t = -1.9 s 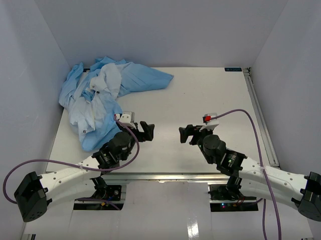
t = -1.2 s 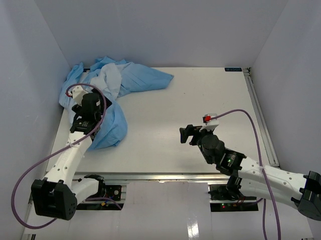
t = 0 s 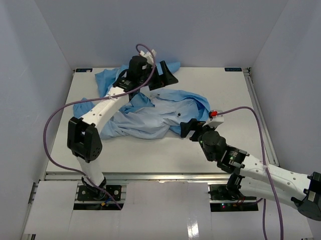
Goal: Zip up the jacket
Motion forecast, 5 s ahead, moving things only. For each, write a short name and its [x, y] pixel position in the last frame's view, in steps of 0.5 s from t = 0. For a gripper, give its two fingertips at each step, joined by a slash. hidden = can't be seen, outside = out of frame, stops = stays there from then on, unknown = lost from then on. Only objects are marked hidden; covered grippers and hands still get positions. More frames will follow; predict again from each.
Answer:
light blue hooded jacket: [142, 104] [142, 104] [147, 104] [167, 106] [176, 106] [176, 106] [176, 106] [189, 110] [189, 110] [189, 109] [190, 107]
robot's left gripper: [164, 84]/[176, 80] [105, 124]/[117, 114] [116, 134]/[116, 134] [155, 145]/[162, 146] [147, 107]/[159, 106] [125, 126]/[139, 122] [129, 122]/[129, 122] [157, 146]/[168, 147] [143, 110]/[157, 108] [140, 123]/[143, 122] [154, 134]/[158, 134]
robot's right gripper: [181, 123]/[196, 124] [163, 131]/[177, 135] [168, 125]/[175, 129] [201, 96]/[203, 96] [198, 94]/[210, 99] [189, 127]/[202, 131] [197, 125]/[203, 128] [212, 84]/[223, 88] [199, 112]/[210, 115] [192, 128]/[202, 133] [201, 105]/[211, 109]

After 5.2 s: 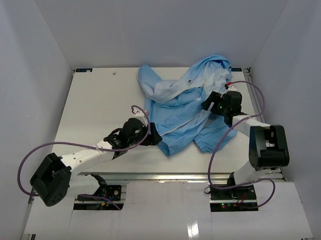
robot's left gripper: [151, 137]/[162, 138] [157, 125]/[166, 130] [157, 133]/[164, 139] [159, 131]/[166, 137] [164, 131]/[164, 131] [176, 119]/[176, 119] [181, 128]/[181, 128] [180, 129]/[180, 129] [178, 130]/[178, 130] stops
robot's right gripper: [202, 104]/[213, 108] [191, 122]/[201, 123] [185, 143]/[190, 144] [183, 143]/[189, 143] [184, 141]/[190, 141] [180, 140]/[187, 138] [176, 137]/[181, 133] [173, 144]/[177, 141] [175, 141]/[178, 137] [179, 137]/[181, 132] [177, 139]/[180, 134]

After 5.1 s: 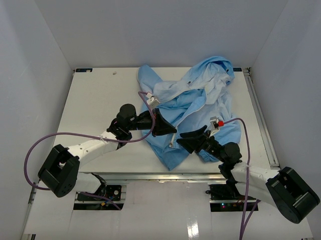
robot's left gripper: [177, 130]/[177, 130] [176, 130]/[176, 130] [176, 129]/[176, 129] [175, 129]/[175, 129] [175, 130]/[175, 130] [175, 130]/[175, 130] [175, 130]/[175, 130] [166, 124]/[168, 128] [171, 135]/[172, 138] stops
robot's right gripper: [177, 139]/[179, 134] [173, 141]/[175, 136] [171, 142]/[173, 138] [171, 142]/[173, 137] [172, 141]/[174, 136] [171, 142]/[173, 138] [171, 141]/[172, 140] [174, 140]/[174, 138] [172, 142]/[173, 141] stops

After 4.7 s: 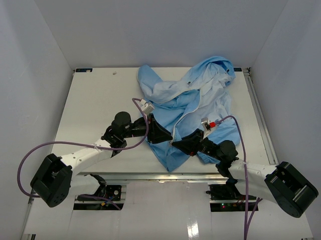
robot's left gripper: [171, 134]/[173, 137] [171, 133]/[173, 137] [175, 136]/[176, 139] [176, 136]/[176, 136] [177, 133]/[177, 133] [175, 125]/[175, 125] [175, 124]/[175, 124] [173, 125]/[173, 125] [172, 128]/[172, 128] stops
robot's right gripper: [172, 143]/[172, 141] [172, 143]/[172, 141] [171, 143]/[171, 142] [174, 140]/[177, 135] [178, 136]/[182, 133] [177, 144]/[181, 138] [168, 153]/[172, 145] [172, 142]/[172, 142] [175, 143]/[179, 141] [180, 142]/[187, 139] [178, 145]/[184, 139]

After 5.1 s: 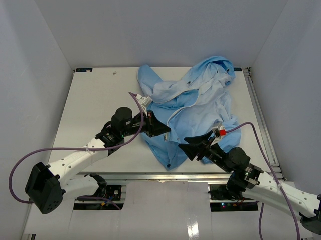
light blue hooded jacket: [189, 109] [189, 109] [189, 109] [189, 109] [188, 110] [188, 110] [187, 111] [187, 111] [187, 115] [184, 121] [183, 123]
robot's left gripper: [170, 129]/[170, 129] [170, 129]/[170, 129] [169, 129]/[169, 129] [169, 128]/[169, 128] [170, 128]/[170, 128] [169, 129]/[170, 129] [152, 108]/[159, 109] [141, 84]/[148, 81] [142, 101]/[142, 101] [150, 122]/[158, 122] [140, 116]/[154, 124]
robot's right gripper: [178, 145]/[184, 139] [171, 140]/[177, 135] [167, 138]/[173, 133] [167, 137]/[170, 134] [167, 136]/[168, 135] [166, 137]/[167, 136] [178, 144]/[180, 143] [186, 136]/[188, 135] [186, 137]/[188, 136] [188, 137]/[190, 136] [189, 137]/[190, 136]

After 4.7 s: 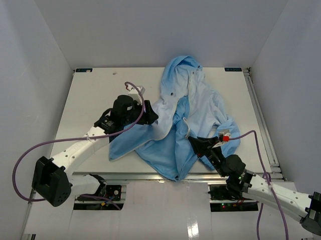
robot's left gripper: [148, 115]/[158, 117] [138, 116]/[151, 126] [148, 136]/[148, 136] [160, 105]/[160, 105] [147, 119]/[158, 121] [137, 117]/[145, 121] [124, 131]/[131, 137] [124, 147]/[130, 154] [126, 145]/[133, 154] [125, 147]/[131, 157] [122, 149]/[128, 157]

